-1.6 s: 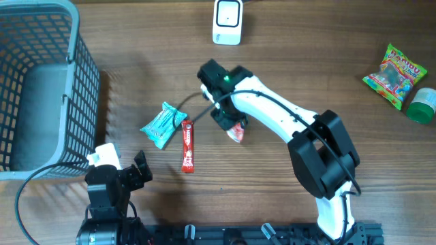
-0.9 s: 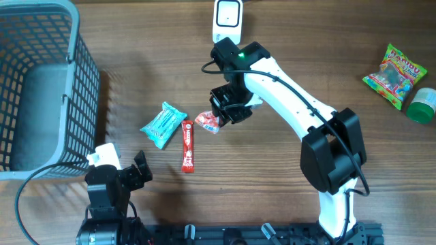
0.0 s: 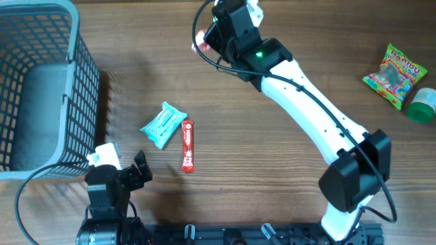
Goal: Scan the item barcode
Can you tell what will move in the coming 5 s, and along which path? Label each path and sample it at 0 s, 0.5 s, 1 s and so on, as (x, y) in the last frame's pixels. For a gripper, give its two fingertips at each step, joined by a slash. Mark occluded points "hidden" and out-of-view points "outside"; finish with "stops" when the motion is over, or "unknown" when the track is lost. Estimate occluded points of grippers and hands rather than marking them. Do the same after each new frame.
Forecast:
small red and pink packet: (202, 41) (215, 21) (220, 10) (241, 11) (351, 59) (392, 113) (392, 128) stops
red Nescafe stick sachet: (187, 146) (187, 146) (187, 146) (187, 146) (187, 146) (187, 146) (187, 146) (187, 146) (187, 148) (187, 149) (204, 133)
robot's right gripper: (216, 26)/(218, 28) outside (225, 1)/(227, 2) outside (390, 55)/(393, 57) (392, 85)/(413, 102) (302, 57)/(328, 73) (196, 140)/(224, 135) (180, 144)/(200, 138) (176, 142)/(193, 137) (194, 142)/(195, 142)

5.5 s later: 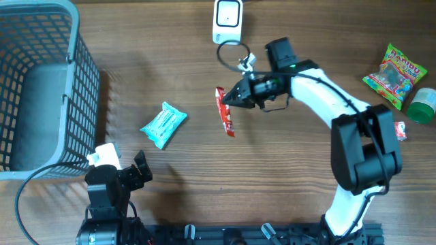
red Nescafe stick sachet: (225, 112) (220, 109) (217, 103) (217, 82) (225, 43) (235, 13) (269, 30) (366, 66) (359, 77) stops
teal wipes packet: (163, 125) (163, 125) (163, 125) (163, 125) (163, 125) (163, 125) (163, 125) (163, 125) (163, 125) (163, 125) (175, 132)
robot's right gripper: (222, 102)/(222, 102) (216, 102)/(216, 102) (215, 100)/(215, 101) (217, 78)/(217, 78) (250, 7)/(250, 7) outside (288, 8)/(288, 8) (371, 56)/(372, 56) (353, 30)/(382, 50) (180, 83)/(206, 93) (151, 113)/(152, 113)

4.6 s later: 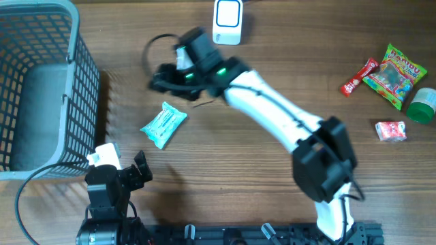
teal wipes packet: (163, 125) (180, 134) (191, 141) (191, 141) (192, 139) (199, 133) (206, 127) (220, 119) (235, 117) (235, 91) (222, 36)
robot's right gripper: (149, 87)/(168, 92) (165, 122)/(165, 122) (207, 99)/(238, 100) (190, 145)/(204, 124) (192, 140)/(196, 131) (208, 142)/(208, 142) (216, 129)/(217, 129) (219, 114)/(219, 114) (248, 118)/(248, 118) (243, 71)/(244, 72) (229, 23)/(230, 23)

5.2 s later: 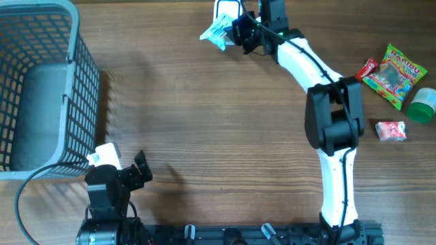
teal wipes packet: (218, 31) (251, 39) (403, 76) (435, 132) stops
robot's right gripper: (225, 30)/(225, 30) (244, 32)/(244, 32) (423, 76)/(423, 77) outside outside (402, 79)/(421, 114) (395, 103)/outside (353, 122)/(399, 111) (334, 117)/(366, 122) (330, 120)/(361, 128) (330, 120)/(361, 128)

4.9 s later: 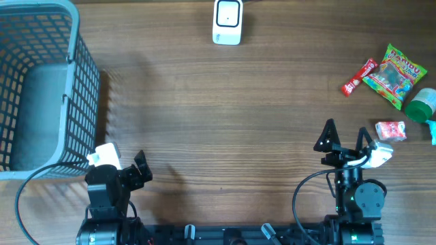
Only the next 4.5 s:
robot's left gripper: (106, 164)/(140, 154) (103, 148)/(138, 139) (108, 123)/(144, 121) (107, 132)/(143, 128) stops
robot's right gripper: (330, 120)/(361, 128) (331, 120)/(361, 128) (331, 120)/(361, 128) (331, 120)/(361, 128) (331, 120)/(361, 128) (374, 125)/(399, 149) (356, 118)/(372, 135) (325, 122)/(361, 127) stops

